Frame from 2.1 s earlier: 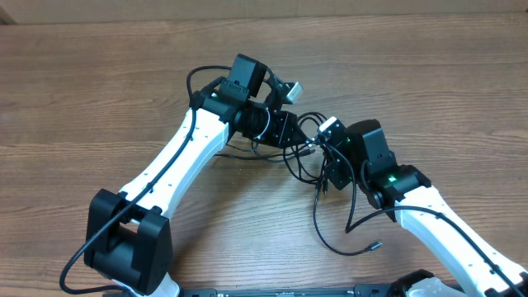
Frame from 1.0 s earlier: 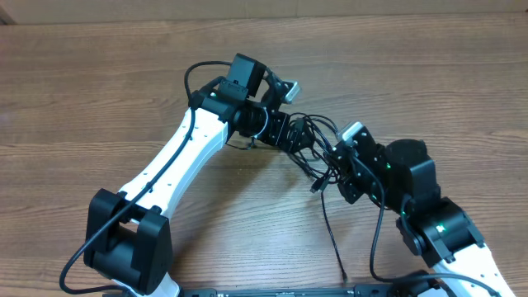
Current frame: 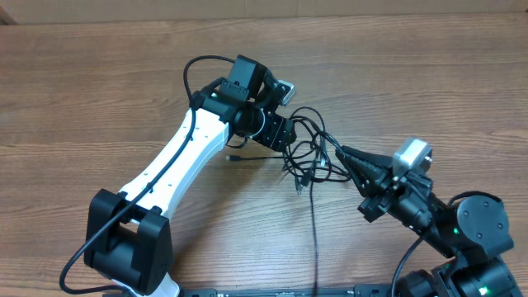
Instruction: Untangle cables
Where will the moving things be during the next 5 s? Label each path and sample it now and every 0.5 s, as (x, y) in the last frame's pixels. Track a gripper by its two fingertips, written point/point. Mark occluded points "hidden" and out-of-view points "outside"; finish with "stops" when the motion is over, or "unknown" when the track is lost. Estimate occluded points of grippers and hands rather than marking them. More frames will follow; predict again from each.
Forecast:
black cable with silver plugs: (310, 177) (293, 171) (288, 166) (280, 169) (280, 168) (280, 167) (280, 167) (282, 171) (299, 179) (338, 183) (337, 181)
black USB cable: (314, 148) (311, 141) (316, 137) (295, 151) (293, 151) (290, 152) (287, 151) (285, 151) (300, 150) (344, 147) (348, 146)
thin black USB cable: (299, 163) (300, 157) (306, 156) (286, 166) (282, 169) (279, 171) (274, 167) (275, 167) (294, 172) (335, 182) (339, 183)
robot's left gripper: (272, 128)/(294, 138) (274, 133)/(274, 133) (265, 130)/(266, 130) (267, 130)/(267, 131) (269, 130)/(269, 130) (269, 130)/(269, 130) (269, 130)/(269, 130) (264, 128)/(274, 132) (252, 125)/(285, 139) (254, 126)/(287, 140) (292, 137)/(317, 150)
robot's right gripper: (342, 150)/(342, 150) (358, 132)/(358, 132) (389, 137)/(426, 141) (360, 157)/(407, 155) (320, 171)/(355, 152) (316, 179)/(344, 158) (325, 169)/(326, 168) (320, 169)/(320, 169) (338, 149)/(338, 149) (389, 145)/(389, 145) (392, 142)/(392, 141)

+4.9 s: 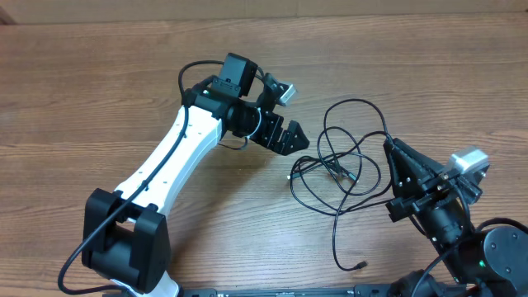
black cable with silver plugs: (337, 181) (338, 181) (336, 174) (320, 164) (300, 149) (282, 144) (257, 140) (250, 137) (231, 134) (213, 144) (210, 148)
black USB cable: (346, 147) (351, 144) (356, 134) (352, 119) (343, 109) (334, 112) (320, 120) (313, 125) (297, 127) (316, 184) (322, 198)
thin black USB cable: (338, 183) (340, 183) (342, 177) (335, 168) (326, 161) (328, 168) (343, 187) (346, 195) (339, 196) (335, 191) (335, 168)
robot's left gripper: (281, 133)/(308, 145) (311, 147)/(336, 165) (295, 141)/(325, 160) (253, 133)/(288, 151) (214, 127)/(252, 136) (202, 128)/(241, 132) (175, 131)/(213, 122) (173, 132)/(211, 121) (146, 135)/(182, 118) (133, 139)/(166, 117) (139, 137)/(169, 117)
robot's right gripper: (392, 142)/(392, 142) (396, 138)/(396, 138) (408, 132)/(408, 132) (411, 131)/(411, 131) (411, 131)/(411, 131) (411, 130)/(411, 130) (409, 131)/(409, 131) (407, 131)/(407, 131) (403, 135)/(403, 135) (391, 146)/(407, 142) (383, 148)/(417, 140)

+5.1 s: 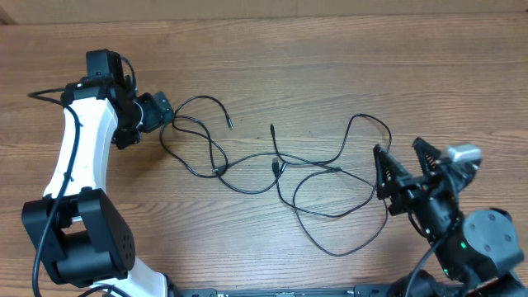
black USB cable: (322, 198) (322, 198) (322, 198) (322, 198) (322, 198) (316, 196) (306, 188) (311, 153) (316, 86) (308, 50) (312, 42)
robot's left gripper: (140, 136)/(174, 116) (174, 128)/(210, 119) (186, 128)/(221, 122) stops
robot's right gripper: (379, 148)/(413, 141) (352, 170)/(385, 170) (341, 190)/(374, 194) (349, 187)/(384, 190) (353, 179)/(390, 178) (362, 203)/(373, 203) (358, 207)/(358, 207) (330, 134)/(331, 134) (333, 33)/(333, 33) outside outside

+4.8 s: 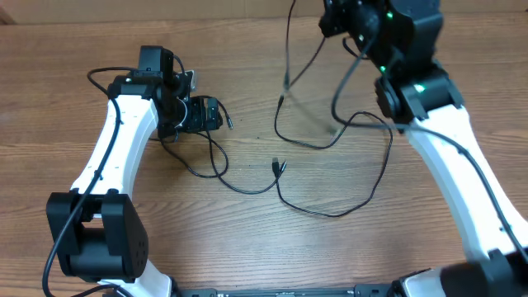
black USB cable: (309, 54) (315, 25) (408, 50) (461, 69) (478, 78) stops
robot's right gripper: outside outside (519, 5)/(519, 5) outside outside outside (427, 58)/(458, 70) (380, 106)/(415, 115) (372, 137)/(406, 145) (359, 151)/(393, 156) (355, 148)/(387, 154)

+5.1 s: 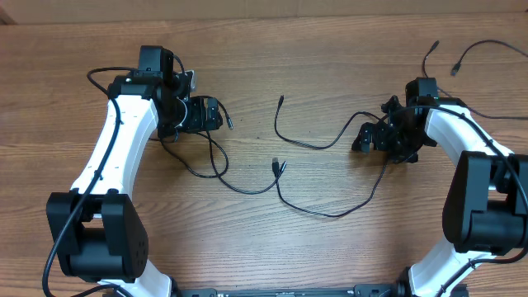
thin black USB cable: (336, 161) (336, 161) (328, 163) (349, 149) (369, 146) (388, 151) (446, 153) (469, 144) (478, 132) (492, 129) (495, 139)
robot's right gripper: (355, 148)/(386, 154) (363, 153)/(379, 156) (373, 159)/(373, 159) (389, 131)/(389, 131) (408, 130)/(408, 130) (441, 135)/(441, 135) (515, 137)/(515, 137) outside outside outside outside

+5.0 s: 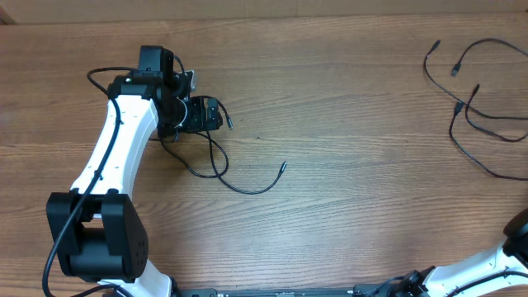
black cable with silver plugs: (210, 148) (210, 148) (210, 148) (210, 148) (210, 148) (210, 148) (210, 148) (210, 148) (210, 149) (233, 144) (256, 128)
robot's left gripper: (186, 128)/(221, 122) (186, 128)/(221, 122) (186, 128)/(221, 122) (186, 128)/(221, 122) (144, 132)/(181, 120) (92, 151)/(127, 128) stops
robot's right gripper: outside outside (435, 93)/(468, 112) (318, 120)/(355, 119) (278, 144)/(316, 135) (238, 166)/(274, 152) (211, 176)/(242, 160) (211, 174)/(232, 163) (222, 160)/(222, 159) (252, 154)/(252, 154) (287, 70)/(287, 70)

